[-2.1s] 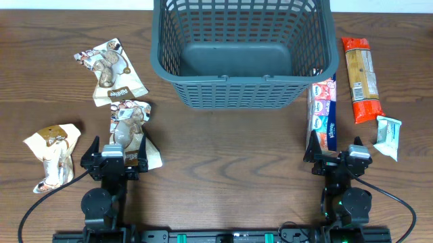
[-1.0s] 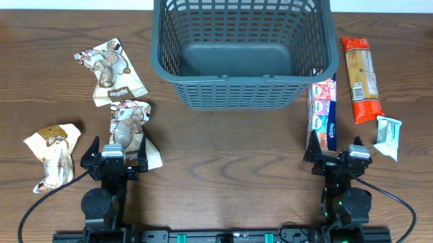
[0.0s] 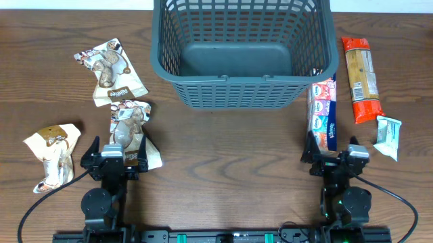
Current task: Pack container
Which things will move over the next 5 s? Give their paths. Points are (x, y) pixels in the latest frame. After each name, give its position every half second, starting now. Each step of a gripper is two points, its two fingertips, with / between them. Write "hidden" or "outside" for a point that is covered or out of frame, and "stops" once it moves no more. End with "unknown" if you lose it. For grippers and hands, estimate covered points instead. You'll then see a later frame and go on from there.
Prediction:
robot's right gripper: (312, 134)/(346, 138) (341, 132)/(383, 140) (338, 124)/(380, 132) (340, 109)/(378, 111) (331, 100)/(366, 102) (325, 95)/(356, 98) (309, 101)/(338, 103) (302, 113)/(331, 115) (303, 108)/(332, 110) (311, 111)/(339, 115) (323, 113)/(327, 113)

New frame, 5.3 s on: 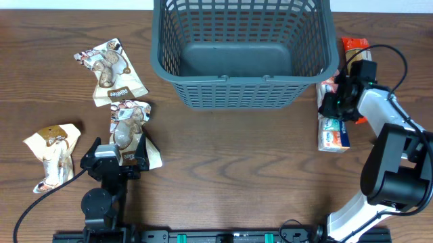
multicolored tissue multipack: (332, 111) (399, 51) (364, 22) (288, 36) (243, 58) (244, 77) stops
robot's right gripper: (326, 111)/(330, 112) (393, 49)/(399, 52) outside (247, 23)/(250, 16) (240, 76)/(242, 67) (238, 77)/(247, 51) outside (384, 60)/(418, 62) (356, 79)/(384, 80) (352, 75)/(381, 76) (347, 83)/(373, 85)

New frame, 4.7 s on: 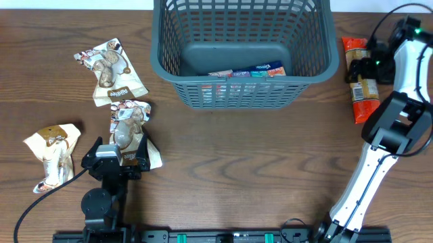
orange spaghetti packet: (362, 80) (363, 78) (361, 44) (359, 10) (269, 13) (255, 33) (240, 52) (231, 63) stops
robot's right gripper: (347, 81)/(375, 83) (358, 83)/(363, 83) (358, 72)/(359, 72) outside (248, 17)/(249, 16) (235, 65)/(236, 57) (245, 51)/(256, 19) (393, 37)/outside (412, 81)/outside (393, 125)/(427, 143) (392, 124)/(426, 137)

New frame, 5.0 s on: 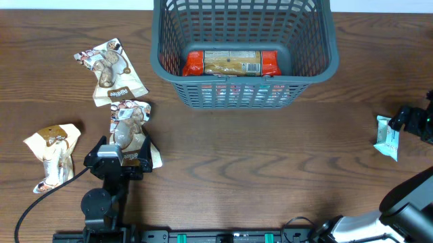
small teal packet: (388, 137) (387, 137) (385, 135) (384, 102) (344, 34) (269, 32) (238, 49) (230, 53) stops
robot's left gripper: (107, 136)/(143, 137) (107, 136)/(143, 137) (107, 136)/(144, 137) (107, 136)/(144, 137) (107, 136)/(144, 137) (107, 136)/(144, 137) (106, 137)/(143, 137) (74, 130)/(117, 122) (86, 123)/(125, 119) (95, 112)/(131, 109) (111, 132)/(143, 131)
robot's right gripper: (393, 123)/(427, 137) (379, 131)/(409, 143) (383, 132)/(389, 135) (376, 114)/(376, 114) outside (254, 48)/(254, 47) (243, 73)/(253, 43) (331, 7)/outside (363, 49)/(398, 50) (345, 72)/(375, 76) (345, 72)/(375, 75)

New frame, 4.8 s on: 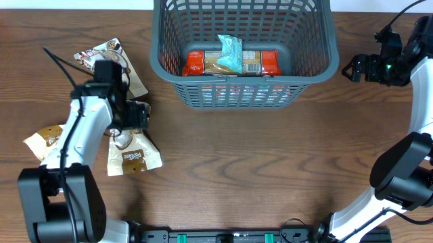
beige and brown snack pouch: (133, 138) (129, 140) (116, 95) (130, 50) (220, 24) (222, 55) (216, 61) stops
beige and brown snack pouch: (112, 72) (112, 72) (113, 67) stops
robot's left gripper: (109, 124)/(141, 122) (122, 142)/(138, 141) (124, 134)/(126, 134) (112, 33)/(114, 33) (217, 12)/(219, 14) (222, 26)/(229, 43) outside/(212, 24) (42, 64)/(92, 68) (11, 149)/(57, 132) (34, 168)/(73, 154) (30, 168)/(68, 156)

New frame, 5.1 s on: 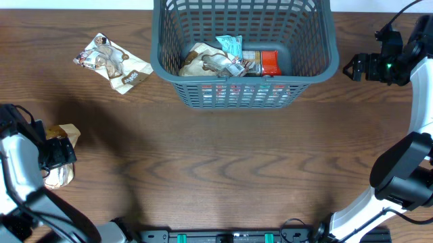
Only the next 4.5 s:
crumpled cream snack pouch: (54, 157) (54, 157) (52, 155) (64, 81) (138, 24) (221, 29) (230, 47) stops
robot's left gripper: (30, 170)/(67, 158) (39, 168)/(73, 157) (58, 161)/(59, 161) (65, 97)/(66, 97) (155, 7)/(156, 7) (222, 14)/(223, 19) (213, 9)/(226, 44) outside (62, 23)/(96, 6) (94, 64)/(119, 47)

